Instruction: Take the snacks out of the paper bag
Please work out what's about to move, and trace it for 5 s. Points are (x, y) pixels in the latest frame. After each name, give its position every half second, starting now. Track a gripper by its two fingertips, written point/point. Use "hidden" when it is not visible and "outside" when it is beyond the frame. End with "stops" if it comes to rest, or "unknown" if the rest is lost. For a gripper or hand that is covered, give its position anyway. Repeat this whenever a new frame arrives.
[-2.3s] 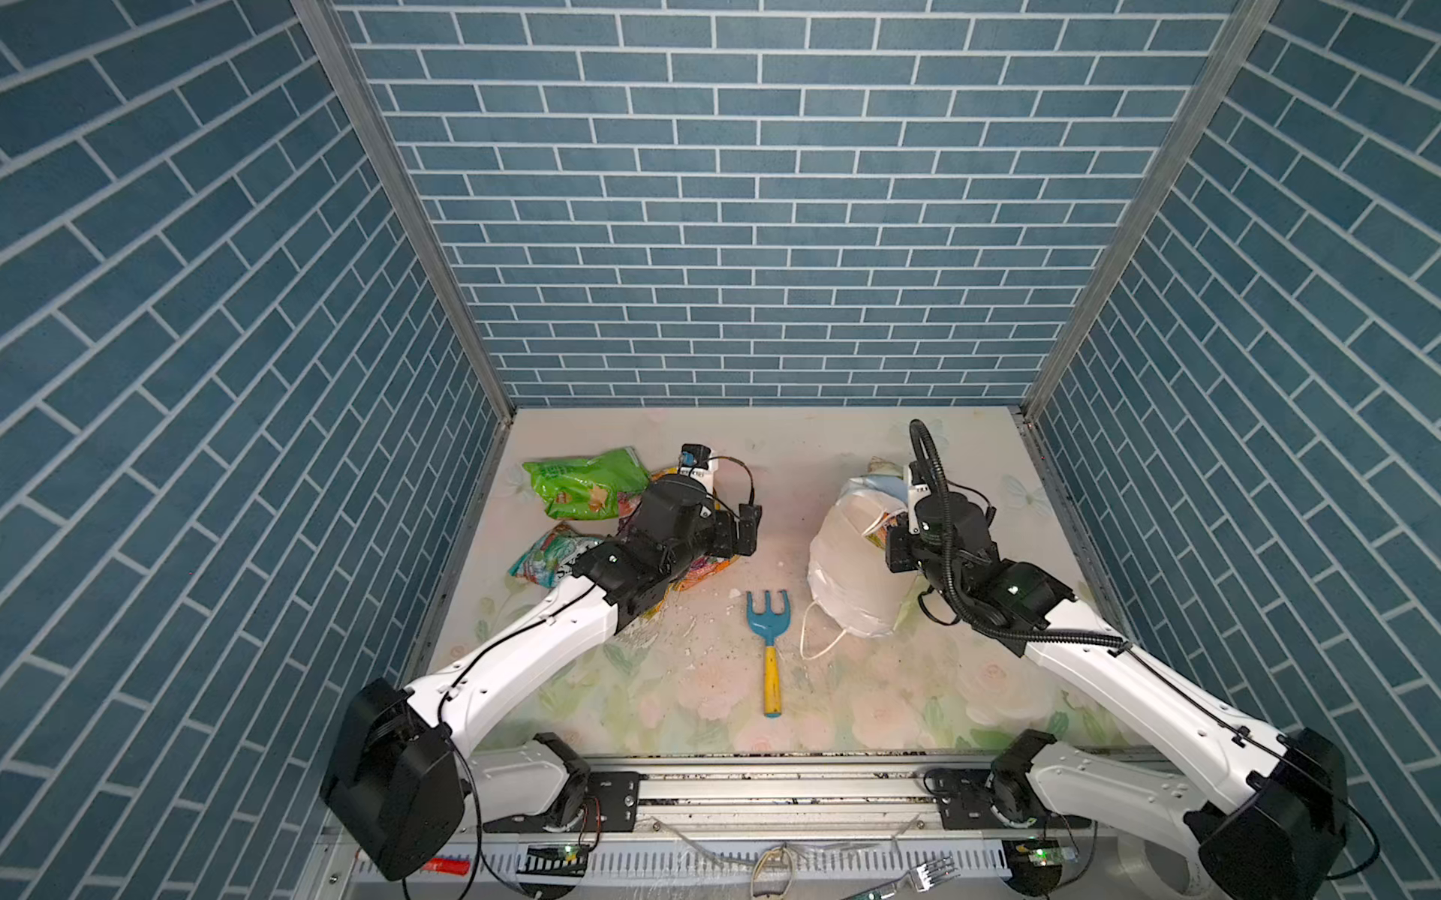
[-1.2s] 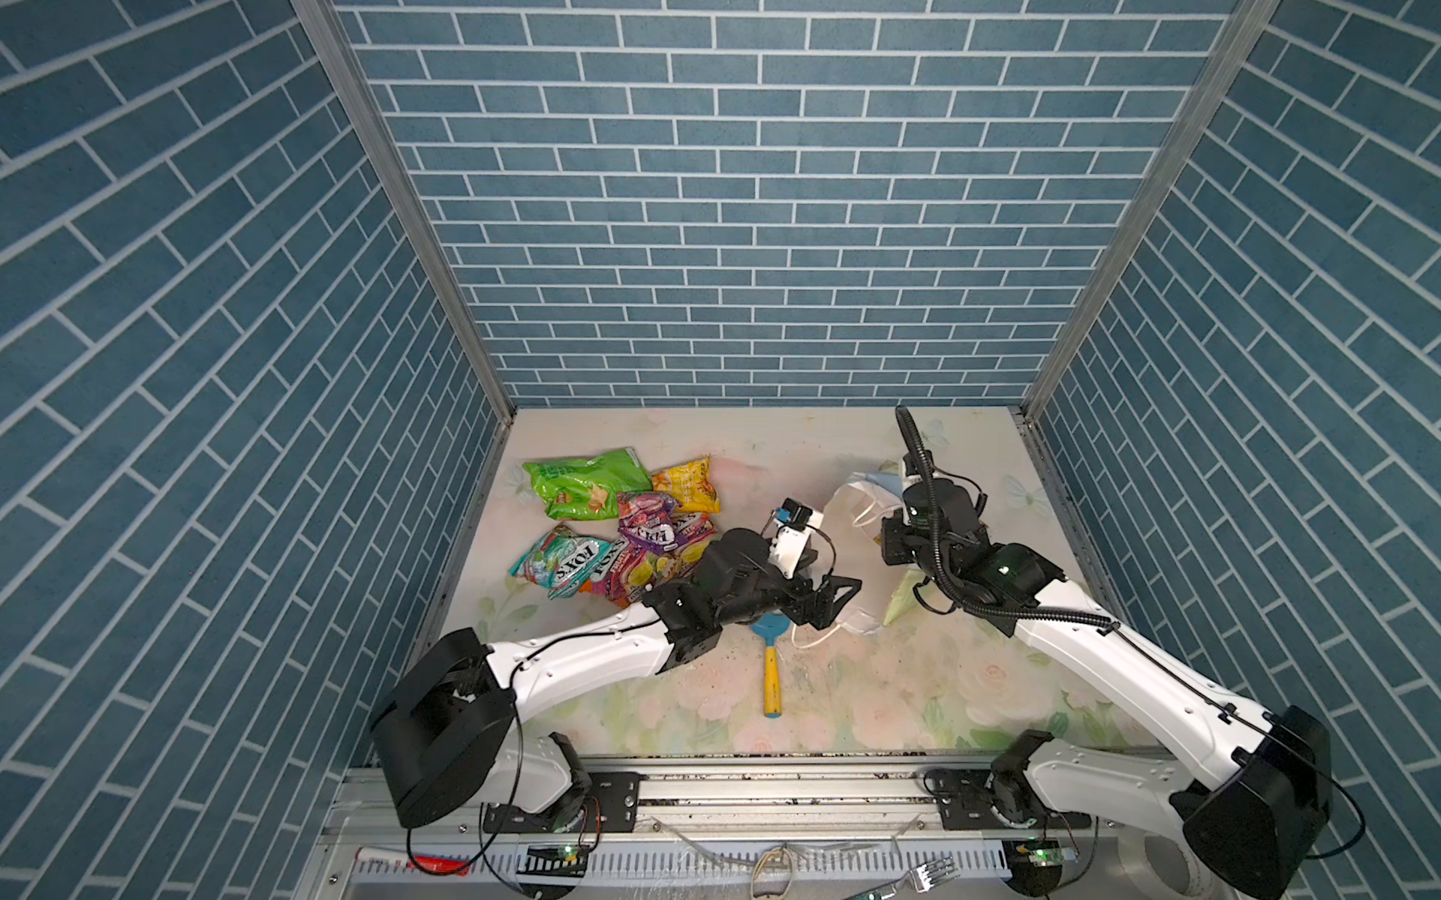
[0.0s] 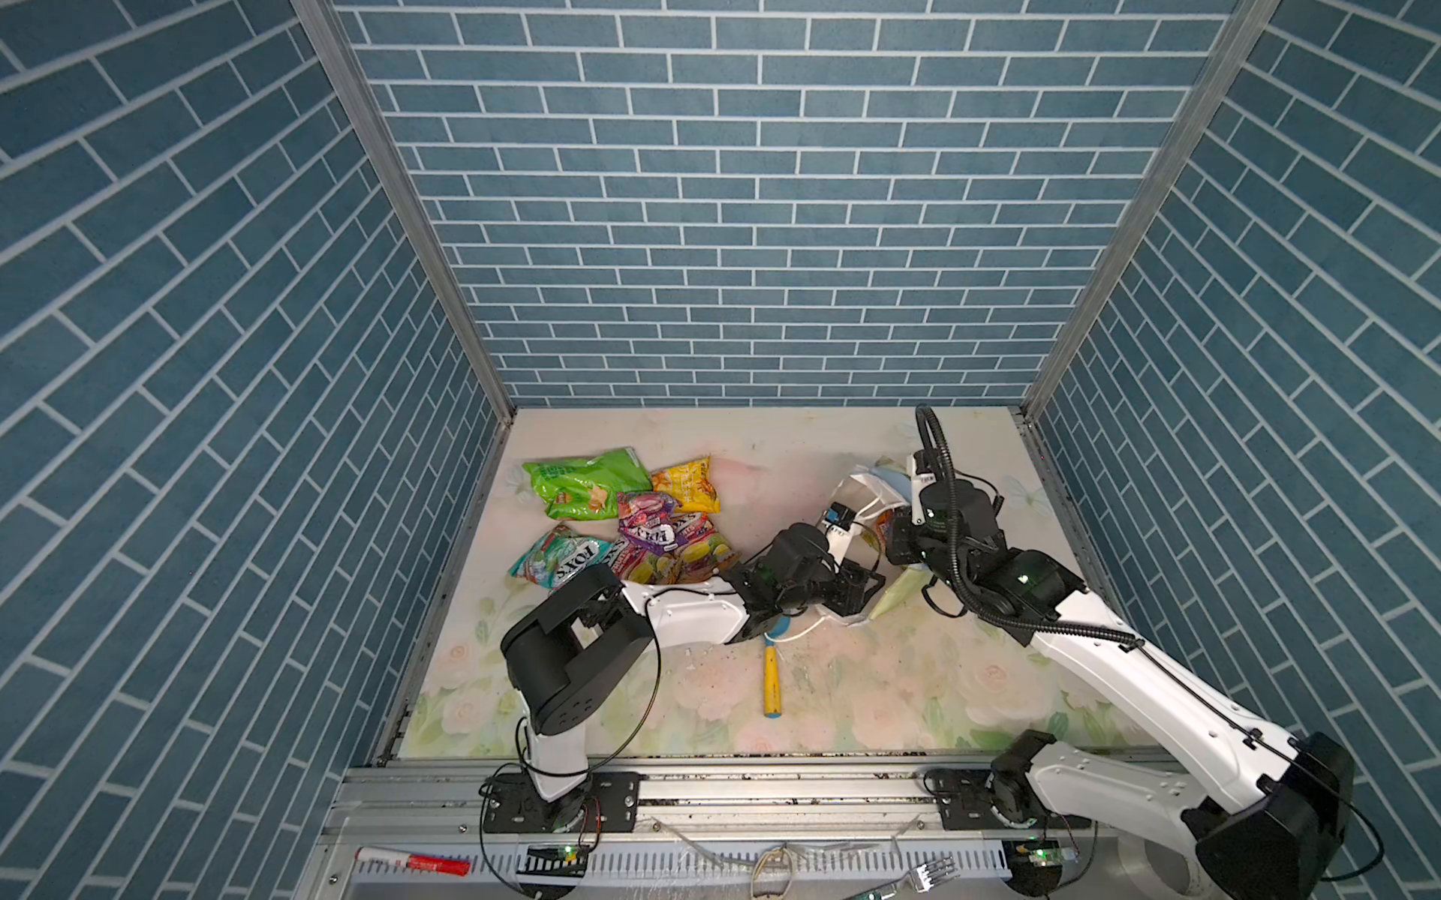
left gripper: (885, 576)/(867, 601) (894, 569)/(876, 596) (897, 563)/(882, 588) (899, 555)/(887, 580) (902, 548)/(891, 573) (906, 540)/(897, 567) (910, 535)/(901, 562) (909, 543)/(899, 569) (908, 550)/(897, 575) (916, 543)/(908, 569) (926, 533)/(922, 560)

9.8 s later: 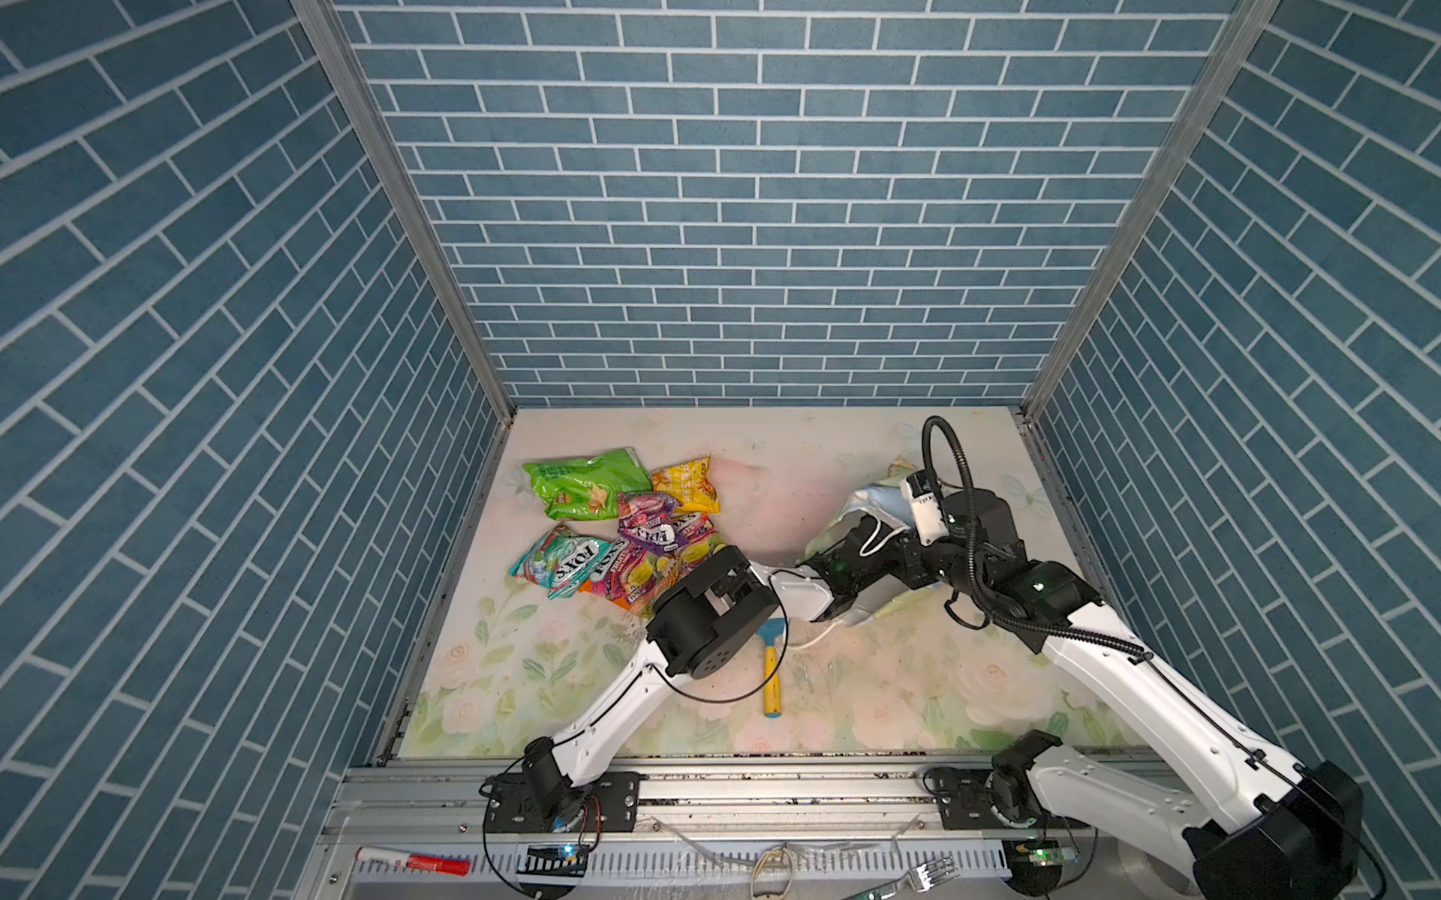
printed paper bag: (878, 542) (884, 542) (892, 542) (894, 541) (896, 540) (892, 540) (897, 538) (906, 538) (907, 542) (900, 541) (891, 537)
right gripper: (898, 535)/(903, 542) (903, 526)/(908, 533) (904, 525)/(909, 531) (900, 527)/(904, 534) (895, 530)/(900, 536) (890, 535)/(895, 541) (868, 543)/(872, 549) (853, 550)/(858, 557) stops

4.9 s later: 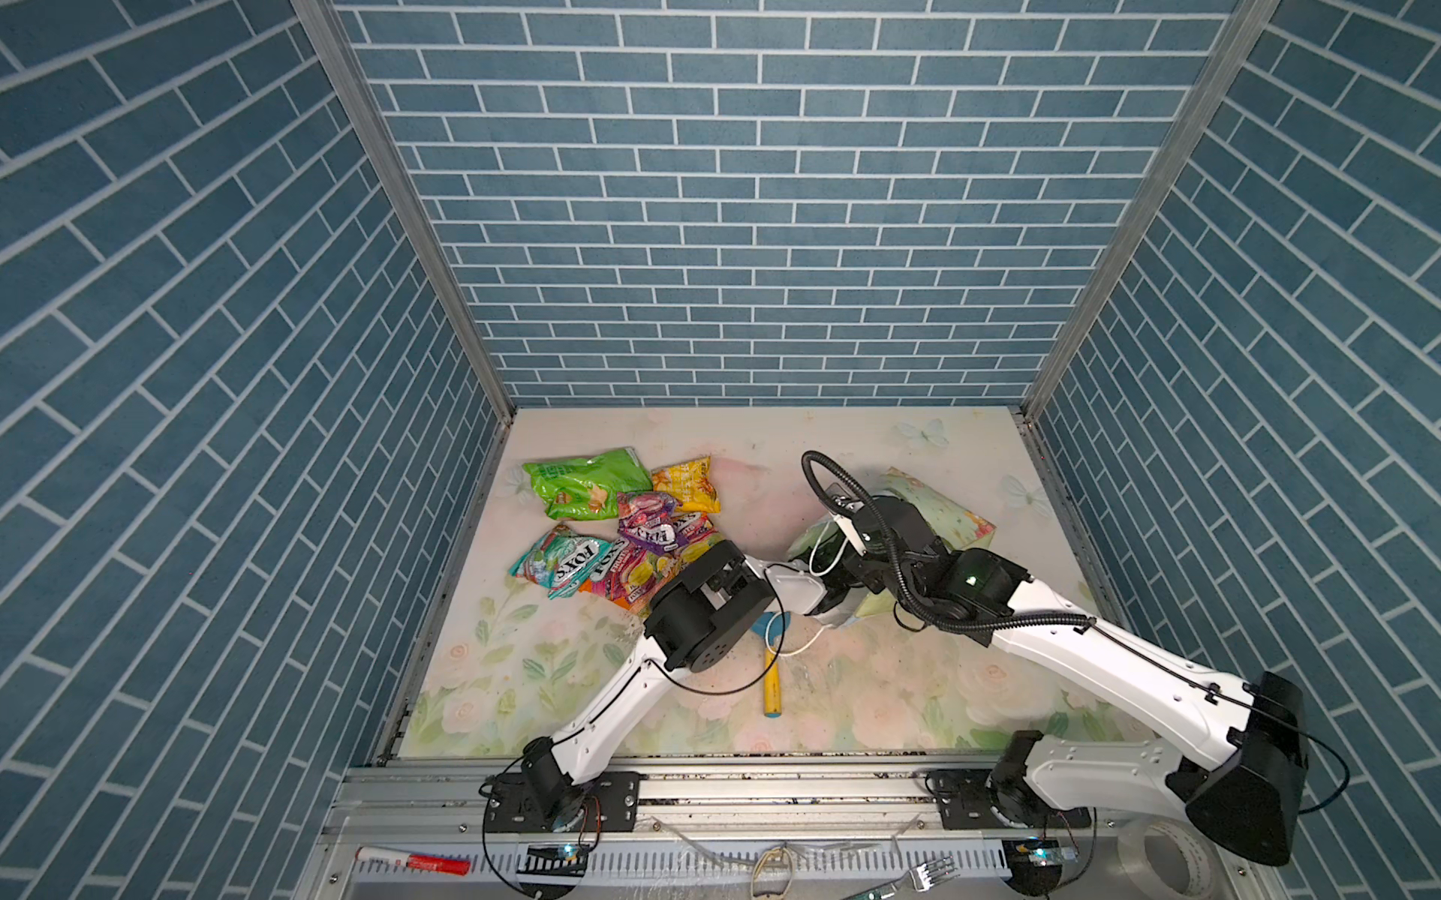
printed paper bag: (892, 538) (887, 532) (888, 526) (895, 519) (902, 516) (907, 515) (907, 513) (907, 513) (907, 522) (901, 526) (877, 503)
orange and white snack packet: hidden hidden hidden hidden hidden (854, 509) (845, 501) (838, 488) (829, 479) (779, 470) (700, 477)
left gripper: (912, 533)/(916, 542) (901, 530)/(904, 539) (885, 526)/(887, 535) (870, 522)/(872, 531) (863, 520)/(865, 529) (856, 517)/(858, 526) (847, 516)/(850, 525) (840, 506)/(842, 515) (833, 495)/(835, 504) (786, 484)/(788, 493) (709, 490)/(714, 498)
right gripper: (844, 558)/(849, 565) (847, 547)/(852, 553) (853, 537)/(858, 544) (861, 535)/(866, 542) (866, 535)/(870, 542) (870, 532)/(874, 539) (871, 527)/(876, 534) (871, 520)/(876, 526) (874, 522)/(878, 529) (878, 520)/(883, 526) (860, 498)/(864, 504)

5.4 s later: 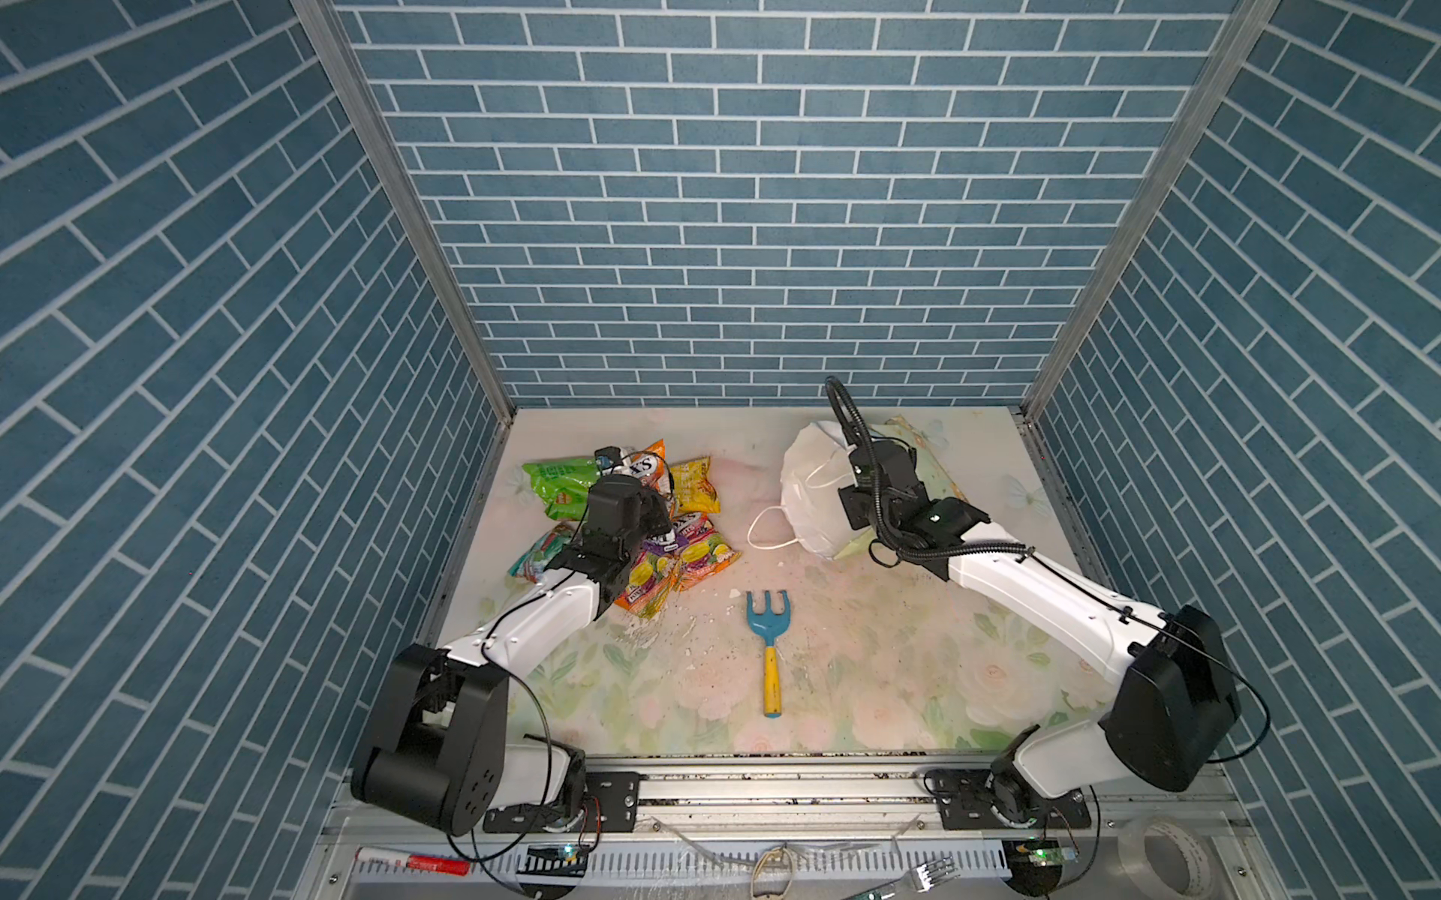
printed paper bag: (860, 486) (839, 469) stops
orange and white snack packet: (642, 481) hidden hidden (592, 515) stops
left gripper: (653, 495)/(660, 502) (635, 503)/(643, 508) (615, 503)/(641, 508) (578, 504)/(638, 507) (550, 518)/(627, 519) (544, 535)/(622, 537) (551, 548)/(628, 548) (550, 542)/(628, 542) (550, 537)/(627, 536) (545, 530)/(624, 528) (540, 529)/(624, 526)
right gripper: (847, 481)/(851, 488) (827, 466)/(831, 473) (805, 460)/(816, 461) (824, 467)/(847, 462) (888, 490)/(925, 484) (957, 520)/(1009, 518) (987, 534)/(1059, 552) (991, 540)/(1063, 560) (984, 536)/(1057, 556) (968, 532)/(1041, 546) (964, 529)/(1038, 540)

